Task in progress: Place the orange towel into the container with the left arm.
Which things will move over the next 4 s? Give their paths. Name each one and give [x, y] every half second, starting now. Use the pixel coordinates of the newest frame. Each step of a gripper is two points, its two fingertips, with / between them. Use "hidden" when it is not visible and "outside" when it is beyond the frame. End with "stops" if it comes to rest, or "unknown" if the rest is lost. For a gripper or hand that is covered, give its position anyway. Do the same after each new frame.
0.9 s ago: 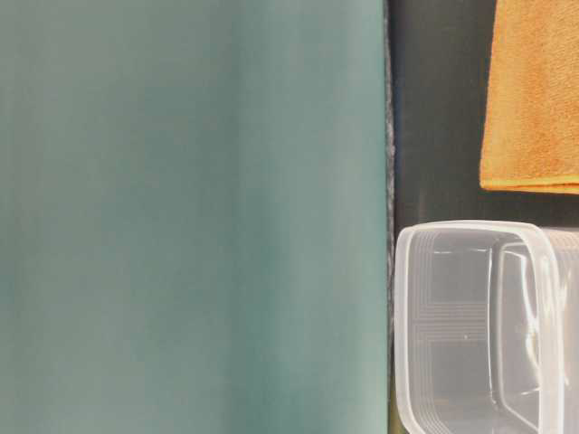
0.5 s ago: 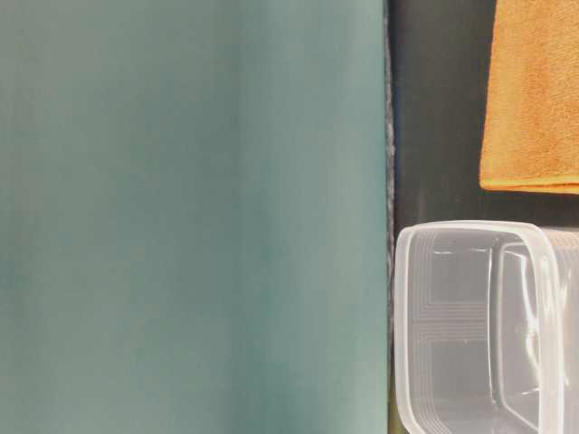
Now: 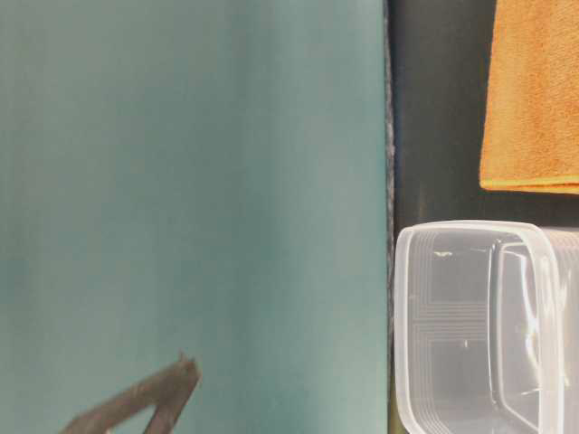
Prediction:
orange towel: [534, 98] [534, 98] [534, 98] [534, 97] [535, 93] [528, 88] [470, 176] [411, 264] [365, 333]
robot gripper: [197, 363]/[183, 355] [269, 216]/[261, 208] [412, 108]/[407, 101] [542, 74]/[540, 66] [577, 61]/[577, 59] [532, 52]/[527, 49] [461, 167]/[457, 162] [390, 282]/[386, 274] [335, 373]/[331, 363]

